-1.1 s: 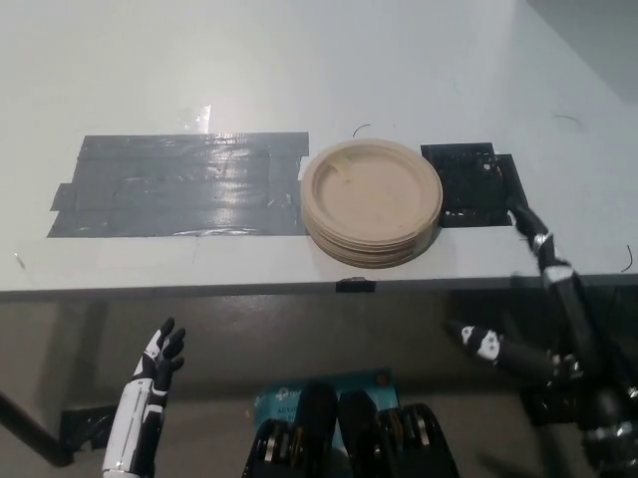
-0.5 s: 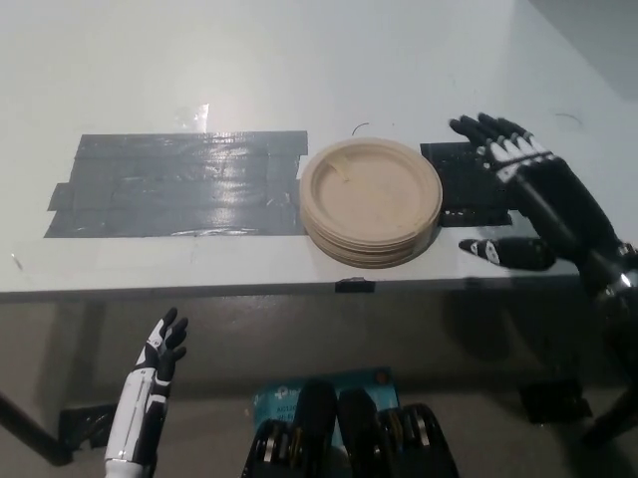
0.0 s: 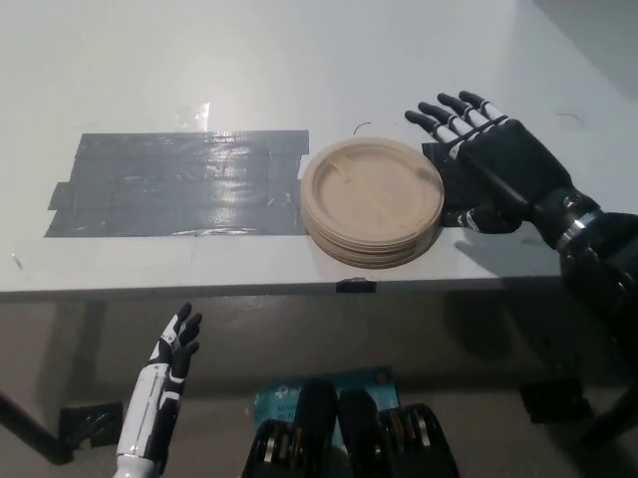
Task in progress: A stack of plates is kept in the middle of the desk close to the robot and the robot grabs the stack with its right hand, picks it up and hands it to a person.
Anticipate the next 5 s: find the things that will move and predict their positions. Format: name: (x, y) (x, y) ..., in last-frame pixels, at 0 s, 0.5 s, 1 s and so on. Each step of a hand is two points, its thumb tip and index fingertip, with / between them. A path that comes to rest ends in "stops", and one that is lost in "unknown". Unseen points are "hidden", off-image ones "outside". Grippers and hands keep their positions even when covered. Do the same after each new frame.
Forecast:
stack of beige plates: (371, 203) (371, 203) (371, 203) (371, 203) (370, 203) (363, 200) (359, 195) (380, 168) (384, 137) (366, 113) (344, 80)
left robot hand: (184, 349)/(188, 305) (184, 345)/(189, 301) (188, 345)/(192, 300) (193, 346)/(197, 301) (195, 343)/(198, 298) (198, 334)/(201, 289) (198, 332)/(202, 288) (198, 334)/(202, 289) (194, 335)/(198, 289) stops
right robot hand: (442, 221)/(407, 115) (447, 244)/(394, 151) (436, 257)/(379, 166) (427, 258)/(377, 167) (419, 255)/(375, 177) (405, 249)/(364, 198) (387, 249)/(359, 204) (392, 230)/(374, 184) (390, 208)/(376, 156) (373, 191)/(360, 135) (351, 165)/(339, 104)
human hand: outside outside outside outside outside outside outside outside outside (383, 32)/(332, 47) (362, 53)/(325, 43)

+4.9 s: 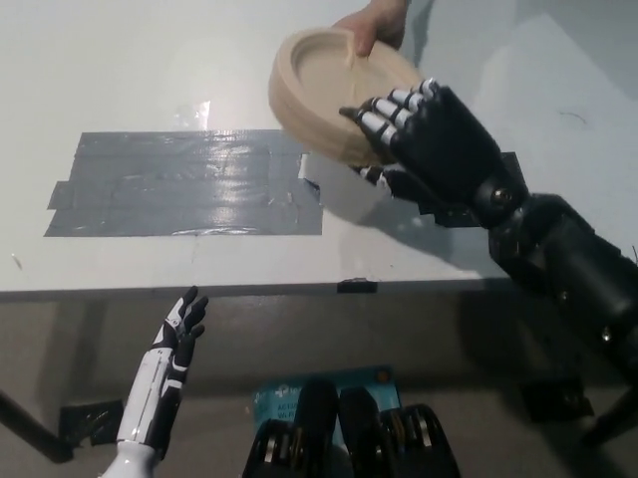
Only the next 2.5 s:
stack of beige plates: (348, 97) (327, 16) hidden hidden hidden hidden
left robot hand: (190, 335)/(194, 288) (190, 338)/(194, 291) (190, 344)/(194, 297) (192, 346)/(195, 300) (194, 351)/(194, 304) (198, 355)/(193, 308)
right robot hand: (351, 166)/(341, 112) (352, 161)/(333, 76) (359, 227)/(346, 114) (428, 340)/(449, 189) (421, 438)/(475, 322) (408, 462)/(456, 349)

